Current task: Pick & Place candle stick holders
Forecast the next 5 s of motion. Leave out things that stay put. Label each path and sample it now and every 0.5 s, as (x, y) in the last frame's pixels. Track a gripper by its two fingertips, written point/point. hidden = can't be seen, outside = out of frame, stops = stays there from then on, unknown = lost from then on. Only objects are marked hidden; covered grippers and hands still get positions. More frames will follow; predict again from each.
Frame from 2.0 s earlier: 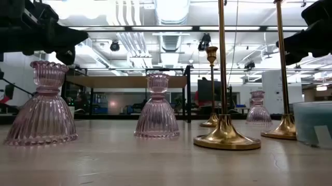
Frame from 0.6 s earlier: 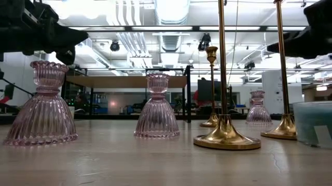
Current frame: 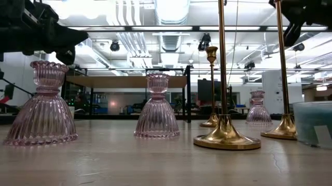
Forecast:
short gold candlestick: (213, 87) (213, 87) (213, 87) (213, 87) (213, 87) (211, 87) (206, 72) (200, 54) (194, 35) (187, 24) (173, 35)
robot's right gripper: (268, 2)/(268, 2) (259, 9)/(259, 9) (242, 30)/(243, 37) (222, 50)/(227, 59) (210, 62)/(216, 68) (205, 67)/(212, 73) (207, 68)/(210, 71) (206, 65)/(207, 66) (190, 16)/(191, 17) (186, 1)/(187, 2) (169, 23)/(170, 23)

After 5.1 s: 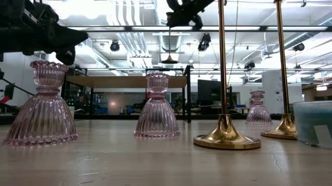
short gold candlestick: (170, 38) (171, 46) (172, 54) (173, 60) stops
robot's right gripper: (166, 27)/(167, 27) (167, 40)/(168, 41) (168, 45)/(169, 45) (170, 51)/(173, 52) (169, 48)/(175, 50) (178, 41)/(184, 43) (182, 20)/(186, 25) outside outside outside outside/(301, 3)

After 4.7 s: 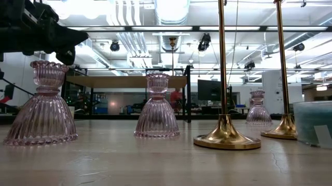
medium gold candlestick: (284, 66) (284, 66) (266, 52) (249, 37) (230, 24) (205, 16) (172, 12) (151, 11) (138, 12) stops
robot's left gripper: (89, 41)/(88, 40) (89, 41)/(88, 40) (89, 41)/(88, 40) (89, 41)/(88, 40) (89, 41)/(88, 41) (89, 41)/(88, 40) (94, 44)/(94, 44) (92, 4)/(91, 3) outside (140, 6)/outside outside
robot's right gripper: outside (306, 8)/(295, 24) (270, 29)/(269, 39) (256, 10)/(256, 11) outside outside outside outside outside outside outside

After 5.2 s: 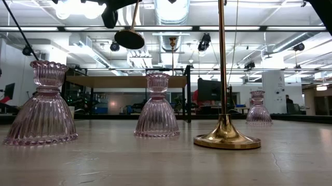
medium gold candlestick: (135, 11) (135, 11) (135, 16) (140, 28) (146, 42) (152, 54) stops
robot's left gripper: outside outside (136, 6)/(136, 5) (137, 29)/(138, 28) (150, 40)/(150, 40) (152, 51)/(153, 51) (151, 53)/(153, 52) (147, 57)/(151, 55) (133, 47)/(138, 43) (130, 22)/(134, 15) outside

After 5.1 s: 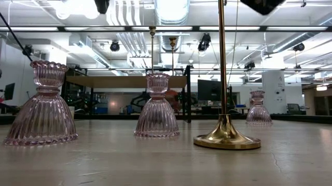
tall gold candlestick: (223, 54) (223, 54) (224, 53) (213, 39) (184, 16) (167, 5) (162, 3) (162, 3) (160, 2) (157, 2) (145, 1)
robot's right gripper: outside/(270, 8) (233, 18)/(221, 35) (206, 9)/(201, 21) outside outside outside outside outside outside outside outside

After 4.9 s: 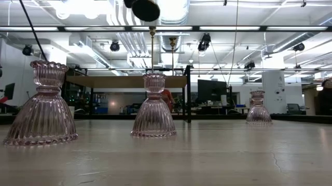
tall gold candlestick: (146, 1) (135, 2) (124, 9) (120, 23) (125, 44) (127, 55) stops
robot's left gripper: outside outside (120, 4)/(121, 3) (122, 23)/(123, 22) (126, 43)/(127, 43) (128, 54)/(129, 53) (128, 55)/(129, 55) (125, 56)/(129, 54) (114, 54)/(120, 52) (122, 37)/(125, 30) (129, 16)/(130, 6)

